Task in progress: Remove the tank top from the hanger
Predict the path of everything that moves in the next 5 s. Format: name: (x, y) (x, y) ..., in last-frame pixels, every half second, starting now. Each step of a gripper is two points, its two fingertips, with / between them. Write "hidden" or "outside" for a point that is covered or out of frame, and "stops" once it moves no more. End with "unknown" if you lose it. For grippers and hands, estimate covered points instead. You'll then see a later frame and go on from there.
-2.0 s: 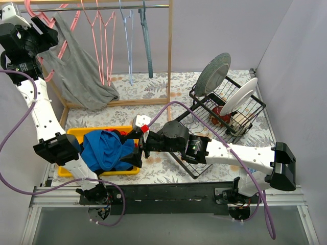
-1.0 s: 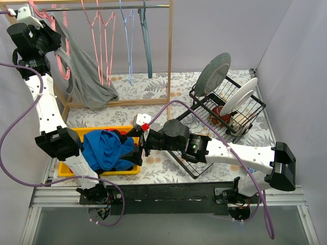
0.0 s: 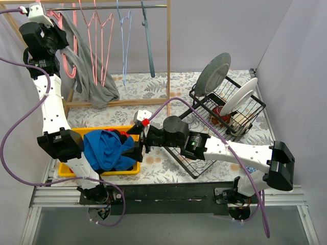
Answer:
robot's left gripper: (64, 32)/(64, 32) (63, 30)/(63, 30) (63, 33)/(63, 33) (58, 29)/(58, 29) (60, 37)/(61, 37) (60, 36)/(61, 36) (65, 39)/(66, 39) (56, 41)/(67, 39) (54, 60)/(66, 57) (64, 65)/(68, 64) (67, 64)/(67, 64)
robot's right gripper: (121, 154)/(126, 134) (121, 152)/(126, 132) (121, 151)/(126, 131) (121, 150)/(126, 131) (121, 149)/(126, 130) (121, 148)/(126, 129) (124, 139)/(131, 121) (127, 139)/(133, 121) (127, 140)/(133, 122) stops

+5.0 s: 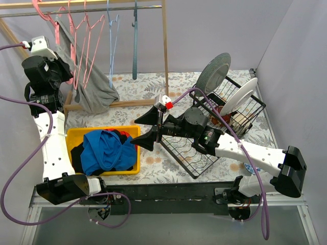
grey tank top: (88, 78) (88, 77) (88, 77) (88, 77) (87, 78) (90, 74) (94, 72) (96, 71) stops
thick pink plastic hanger: (63, 42) (64, 42) (64, 42) (64, 41) (61, 42) (70, 40) (76, 39) (81, 38) stops
robot's left gripper: (67, 64)/(67, 64) (68, 64)/(68, 64) (67, 67)/(68, 67) (67, 68)/(67, 68) (65, 69)/(66, 69) (71, 61)/(71, 61) (78, 58)/(78, 58) stops
robot's right gripper: (130, 140)/(134, 122) (130, 140)/(134, 122) (130, 141)/(134, 122) (130, 141)/(134, 123) (128, 140)/(133, 122) (143, 52)/(160, 37) (159, 43)/(172, 31) (163, 37)/(164, 36) (157, 42)/(167, 33) (160, 38)/(163, 36) (159, 37)/(164, 35)

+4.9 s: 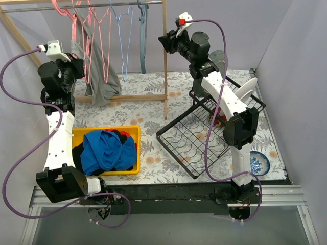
grey tank top: (96, 70) (96, 70) (96, 71) (97, 71) (97, 72) (98, 70) (100, 74) (100, 77) (99, 78) (96, 79) (92, 79)
thick pink plastic hanger: (79, 37) (79, 38) (80, 38) (81, 38) (81, 39) (84, 38) (86, 42) (86, 47) (83, 50) (74, 47) (68, 45)
wooden clothes rack: (99, 52) (100, 53) (101, 54) (101, 56) (102, 57) (104, 56) (104, 58) (103, 59) (104, 58) (104, 56) (103, 55)
robot's left gripper: (80, 58)/(81, 58) (80, 59)/(81, 59) (76, 55)/(76, 55) (78, 66)/(79, 66) (80, 61)/(80, 61) (83, 56)/(83, 56) (86, 61)/(86, 62) (85, 68)/(86, 68) (87, 78)/(87, 78) (76, 66)/(77, 66) (73, 69)/(73, 69)
robot's right gripper: (160, 37)/(164, 35) (160, 36)/(164, 34) (166, 33)/(170, 32) (168, 32)/(172, 32) (170, 31)/(173, 31) (174, 31)/(177, 31) (171, 30)/(174, 31) (171, 30)/(175, 31) (172, 30)/(175, 30) (173, 30)/(176, 30) (171, 35)/(174, 35)

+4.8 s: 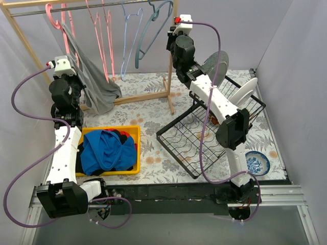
grey tank top: (94, 80) (90, 78) (87, 76) (83, 74) (76, 77) (76, 78) (78, 80) (75, 80) (75, 80) (76, 91) (81, 105)
thick pink plastic hanger: (70, 45) (66, 45) (62, 46) (58, 46) (49, 50) (52, 55) (61, 60) (59, 64) (58, 66) (49, 77) (61, 99)
robot's left gripper: (75, 70)/(75, 70) (71, 69)/(72, 69) (67, 69)/(67, 68) (63, 67)/(63, 67) (57, 76)/(58, 76) (60, 89)/(60, 89) (72, 93)/(72, 92) (72, 94)/(72, 94) (72, 94)/(72, 94) (71, 93)/(75, 90) (37, 81)/(52, 67)
robot's right gripper: (171, 33)/(174, 33) (172, 35)/(175, 35) (165, 36)/(174, 36) (162, 38)/(181, 36) (161, 54)/(179, 45) (127, 82)/(138, 61) (90, 126)/(96, 103) (76, 127)/(87, 105) (70, 122)/(76, 108) (73, 108)/(74, 107) (79, 115)/(80, 114)

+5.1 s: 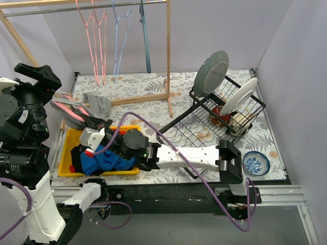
grey tank top: (83, 109) (89, 106) (93, 104) (94, 104) (92, 103) (87, 93) (95, 87) (95, 89) (96, 100) (95, 105) (100, 119)
thick pink plastic hanger: (66, 106) (73, 93) (79, 85) (85, 85) (85, 86) (77, 87) (86, 87) (85, 87) (84, 83) (81, 90) (84, 108)
robot's left gripper: (29, 80)/(46, 64) (46, 75)/(62, 62) (52, 72)/(65, 60) (66, 68)/(73, 64) (68, 67)/(68, 66) (68, 64)/(69, 64) (81, 67)/(81, 67) (79, 65)/(80, 65) (76, 61)/(76, 61) (71, 67)/(72, 66) (73, 94)/(74, 94)
robot's right gripper: (80, 115)/(81, 114) (97, 107)/(98, 106) (109, 99)/(110, 98) (113, 100)/(114, 99) (110, 109)/(117, 101) (116, 114)/(124, 95) (91, 112)/(94, 92) (84, 108)/(84, 108) (85, 142)/(85, 142) (98, 145)/(99, 137) (92, 103)/(101, 83)

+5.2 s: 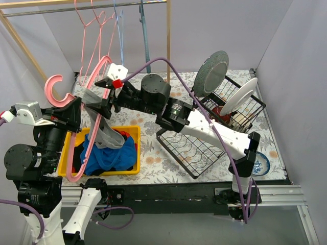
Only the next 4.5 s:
grey tank top: (102, 125) (105, 116) (115, 105) (118, 113) (101, 134) (109, 141) (109, 143) (110, 148) stops
thick pink plastic hanger: (85, 116) (85, 119) (71, 125) (49, 114) (39, 79) (23, 83) (22, 84) (26, 81) stops
robot's left gripper: (78, 95)/(78, 95) (83, 102)/(83, 103) (67, 112)/(68, 113) (20, 116)/(21, 116) (21, 58)/(22, 58) outside outside (7, 60)/(8, 60) (10, 59)/(11, 58) (5, 59)/(6, 58)
robot's right gripper: (86, 105)/(95, 85) (93, 88)/(93, 88) (118, 60)/(118, 60) (109, 72)/(109, 71) (78, 104)/(78, 104) (81, 91)/(81, 91) (64, 104)/(64, 104) (104, 155)/(107, 141) (121, 137)/(131, 123) (130, 131)/(142, 123)

